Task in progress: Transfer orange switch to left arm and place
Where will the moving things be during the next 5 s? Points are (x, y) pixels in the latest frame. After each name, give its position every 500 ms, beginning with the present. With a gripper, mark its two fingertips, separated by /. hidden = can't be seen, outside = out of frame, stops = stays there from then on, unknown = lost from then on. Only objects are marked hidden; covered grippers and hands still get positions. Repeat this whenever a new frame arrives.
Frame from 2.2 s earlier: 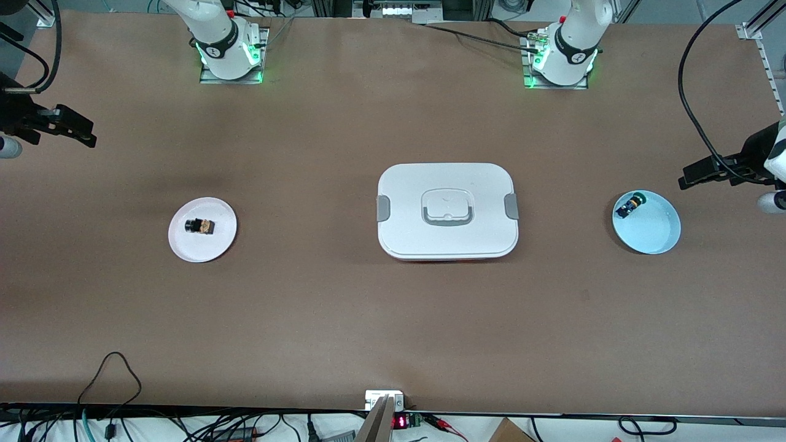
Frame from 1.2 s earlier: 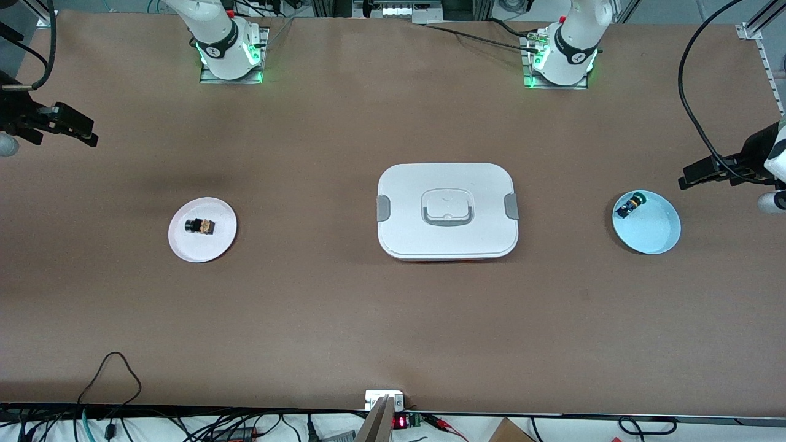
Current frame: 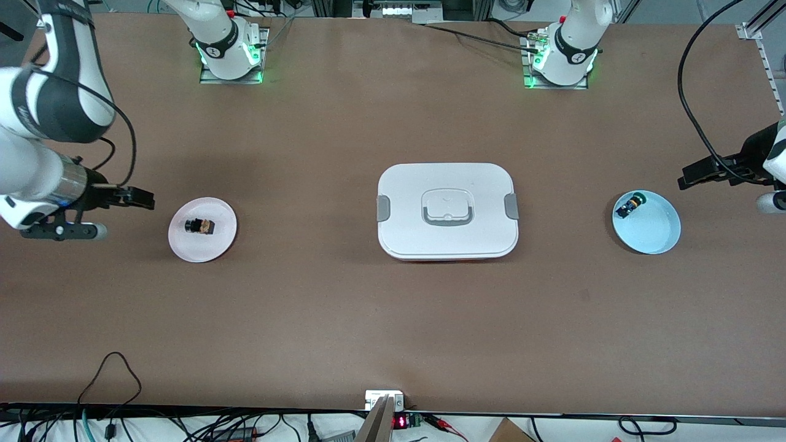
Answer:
orange and black switch: (199, 226) (199, 226) (199, 226) (199, 226) (199, 226) (199, 226) (199, 226) (195, 224) (184, 221) (181, 215) (233, 193)
robot's right gripper: (111, 204)/(152, 205) (143, 220)/(179, 221) (173, 230)/(206, 230) (178, 228)/(210, 228) (182, 224)/(213, 224) (184, 225)/(215, 225) (187, 227)/(213, 227) (186, 228)/(210, 225) (170, 228)/(196, 224) (162, 227)/(192, 219) (225, 207)/(252, 188)

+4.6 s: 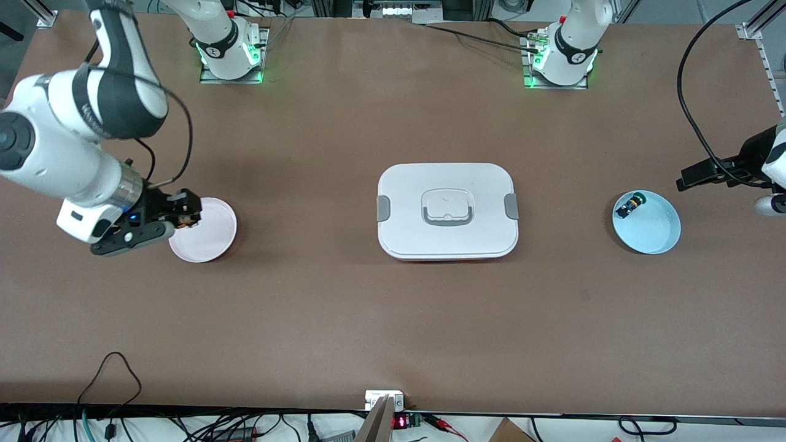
orange and black switch: (183, 214) (243, 189) (285, 177) (321, 170) (349, 170) (381, 168) (395, 158) (399, 154) (399, 153) (399, 153) (451, 171)
robot's left gripper: (679, 186)/(725, 183) (669, 183)/(711, 181) (628, 177)/(656, 177) (569, 172)/(575, 168) (470, 170)/(472, 161) (404, 169)/(407, 158) (391, 169)/(396, 159) (387, 167)/(390, 161) (387, 166)/(390, 161) (387, 166)/(390, 161) (426, 179)/(429, 174)
robot's right gripper: (168, 226)/(198, 217) (233, 204)/(259, 182) (285, 198)/(300, 165) (329, 190)/(335, 152) (358, 193)/(360, 155) (395, 186)/(395, 148) (411, 176)/(411, 137) (413, 175)/(413, 135) (413, 174)/(413, 135) (410, 177)/(410, 124) (371, 202)/(374, 149)

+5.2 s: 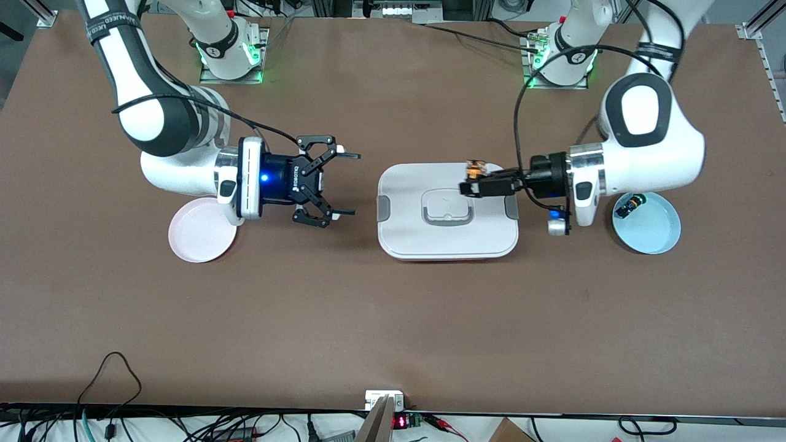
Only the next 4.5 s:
orange and black switch: (473, 178) (554, 192) (632, 205) (669, 218) (657, 223) stops
robot's left gripper: (458, 188)/(464, 184) (545, 202)/(558, 199) (618, 210)/(634, 208) (658, 224)/(674, 221) (646, 229)/(662, 227) (647, 232)/(664, 230) (654, 236)/(688, 232) (645, 225)/(686, 222) (636, 184)/(681, 182) (641, 181)/(686, 178)
robot's right gripper: (359, 209)/(363, 159) (310, 225)/(316, 183) (260, 208)/(279, 184) (190, 178)/(227, 171) (79, 168)/(128, 172) (48, 165)/(97, 171) (54, 160)/(101, 165) (44, 149)/(93, 154) stops

